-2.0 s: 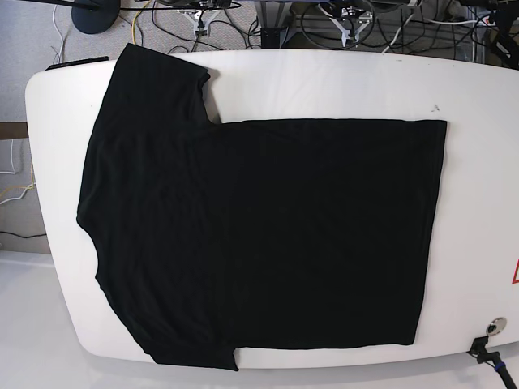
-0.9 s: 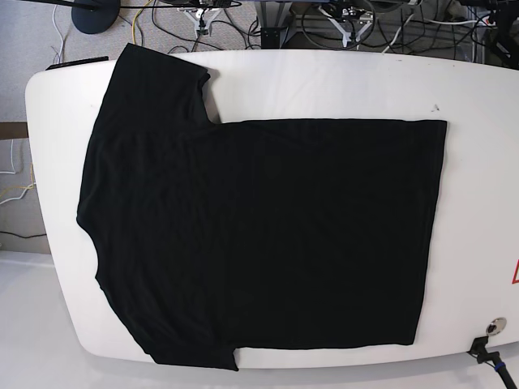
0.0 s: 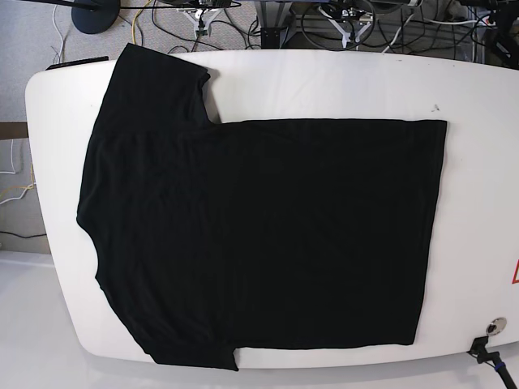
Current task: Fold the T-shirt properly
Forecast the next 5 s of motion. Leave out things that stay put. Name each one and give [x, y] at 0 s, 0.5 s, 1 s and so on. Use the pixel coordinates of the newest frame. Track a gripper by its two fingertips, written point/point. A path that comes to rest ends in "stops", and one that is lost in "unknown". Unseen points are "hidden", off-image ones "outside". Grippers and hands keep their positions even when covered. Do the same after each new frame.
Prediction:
robot's left gripper: [342, 21]/[342, 21] [341, 21]/[341, 21] [361, 22]/[361, 22] [384, 16]/[384, 16] [405, 10]/[404, 10] [408, 32]/[407, 32] [426, 102]/[423, 101] [476, 144]/[468, 141] [480, 141]/[477, 140] [486, 147]/[481, 147] [443, 148]/[435, 147]
robot's right gripper: [209, 6]/[209, 6] [207, 6]/[206, 6] outside outside outside [96, 14]/[96, 14] [99, 91]/[98, 91] [104, 107]/[103, 107] [99, 102]/[98, 102] stops

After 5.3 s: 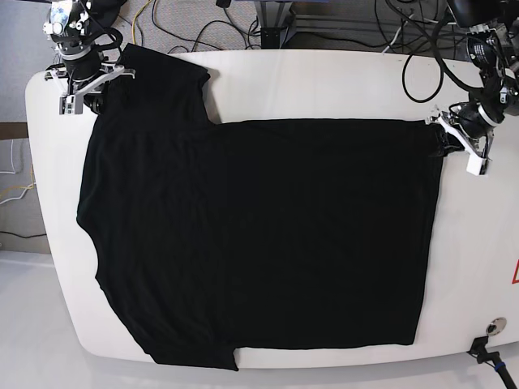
black T-shirt: [255, 221] [255, 221] [255, 221] [256, 218] [256, 214] [256, 213] [256, 212] [263, 207] [267, 206] stops
robot's left gripper: [434, 160]/[429, 159] [439, 154]/[433, 154] [439, 149]/[432, 148] [437, 135]/[437, 135] [436, 135]/[435, 135] [433, 132]/[433, 132] [433, 132]/[433, 132] [430, 117]/[429, 117] [436, 120]/[435, 119] stops
robot's right gripper: [100, 117]/[100, 117] [94, 124]/[93, 124] [101, 125]/[100, 125] [79, 121]/[79, 121] [90, 104]/[66, 108] [84, 81]/[60, 83] [111, 93]/[88, 98] [132, 100]/[109, 106] [140, 99]/[118, 103] [158, 100]/[136, 103] [153, 98]/[151, 98]

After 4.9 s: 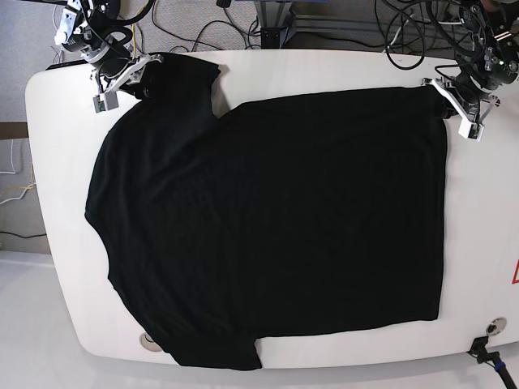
black T-shirt: [270, 207] [269, 215] [268, 223] [268, 234] [272, 249] [273, 254] [272, 254] [271, 254] stops
robot's left gripper: [439, 121]/[438, 121] [442, 122]/[442, 122] [443, 142]/[442, 141] [446, 192]/[445, 192] [444, 229]/[443, 229] [456, 209]/[456, 209] [483, 220]/[458, 221] [484, 209]/[456, 199] [477, 202]/[449, 192] [454, 188]/[426, 176] [444, 177]/[418, 167]
robot's right gripper: [156, 99]/[148, 99] [153, 98]/[151, 98] [157, 122]/[155, 123] [151, 188]/[149, 188] [149, 240]/[147, 240] [147, 231]/[145, 231] [144, 249]/[102, 251] [115, 202]/[74, 210] [114, 203]/[86, 202] [107, 203]/[104, 203] [111, 204]/[109, 204]

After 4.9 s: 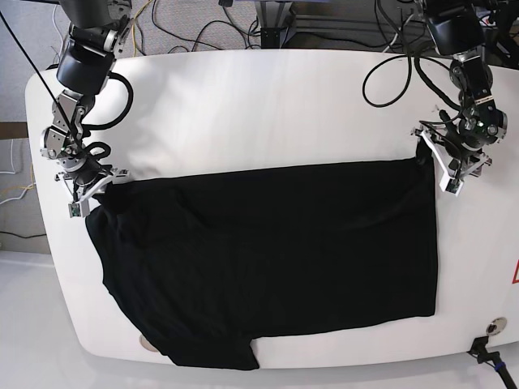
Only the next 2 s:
black T-shirt: [268, 254] [268, 254] [262, 199] [262, 183] [263, 167]
robot's left gripper: [445, 175]/[418, 165] [432, 174]/[427, 172] [436, 117]/[431, 114] [455, 75]/[449, 73] [451, 71]/[435, 63]
robot's right gripper: [111, 204]/[108, 204] [115, 195]/[113, 195] [109, 128]/[106, 128] [107, 90]/[104, 91] [111, 86]/[105, 88]

